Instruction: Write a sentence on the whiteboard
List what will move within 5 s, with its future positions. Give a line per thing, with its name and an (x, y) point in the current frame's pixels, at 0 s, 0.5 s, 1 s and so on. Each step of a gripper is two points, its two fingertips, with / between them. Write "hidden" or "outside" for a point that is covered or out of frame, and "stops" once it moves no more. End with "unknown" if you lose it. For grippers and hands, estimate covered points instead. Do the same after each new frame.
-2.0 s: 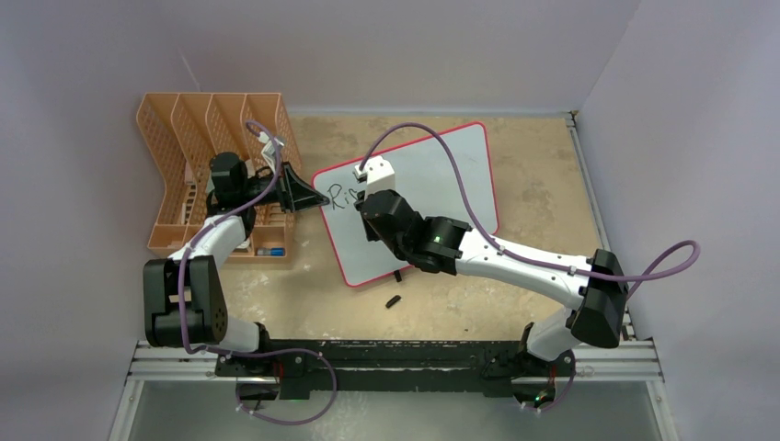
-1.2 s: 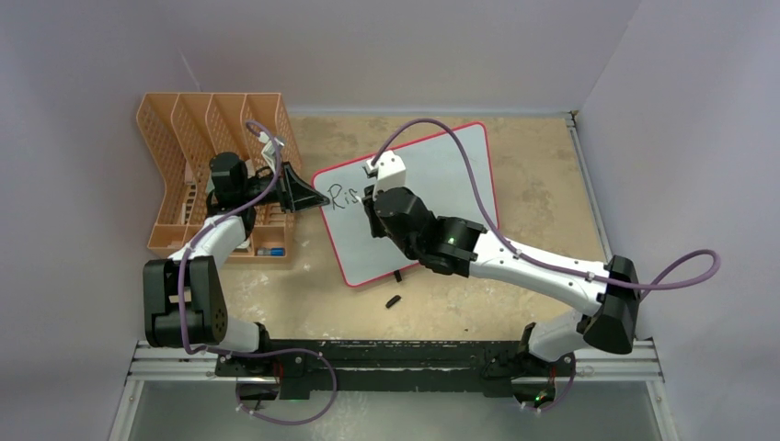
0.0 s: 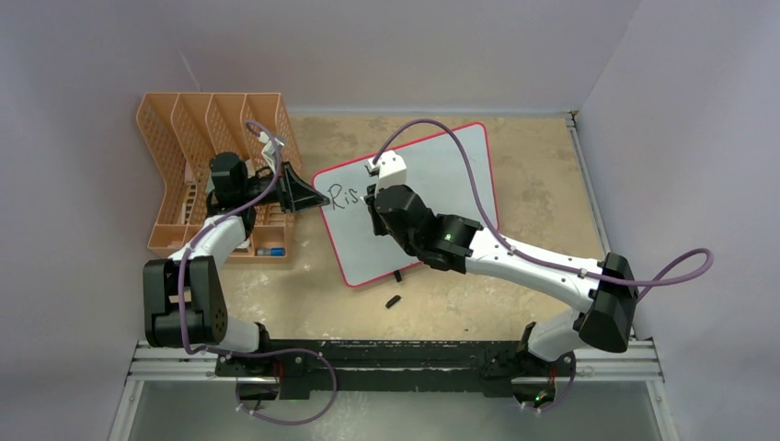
robot's right gripper: (371, 205)/(375, 203) (373, 203)/(377, 202) (375, 202)/(379, 200) (375, 201)/(379, 199) (372, 196)/(376, 195) (370, 197)/(374, 196) (370, 202)/(374, 201) (372, 209)/(376, 207) (379, 209)/(382, 207) (387, 202)/(391, 201) (388, 203)/(392, 201)

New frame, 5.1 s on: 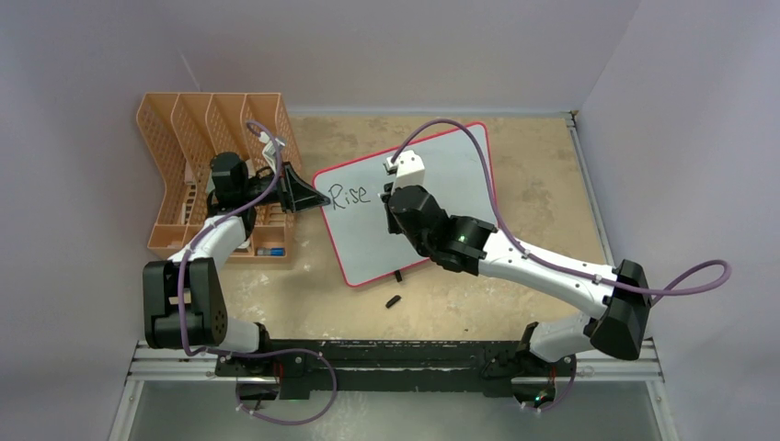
white marker pen: (389, 202) (389, 203) (389, 203) (391, 203) (405, 200) (408, 196) (404, 196) (402, 194) stops
robot's right gripper: (388, 203)/(392, 201) (388, 203)/(392, 202) (388, 203)/(392, 202) (389, 204)/(392, 203) (405, 198)/(409, 197) (405, 193)/(409, 192) (402, 194)/(406, 193) (400, 192)/(404, 191) (398, 189)/(402, 188) (396, 191)/(399, 190) (398, 196)/(401, 195)

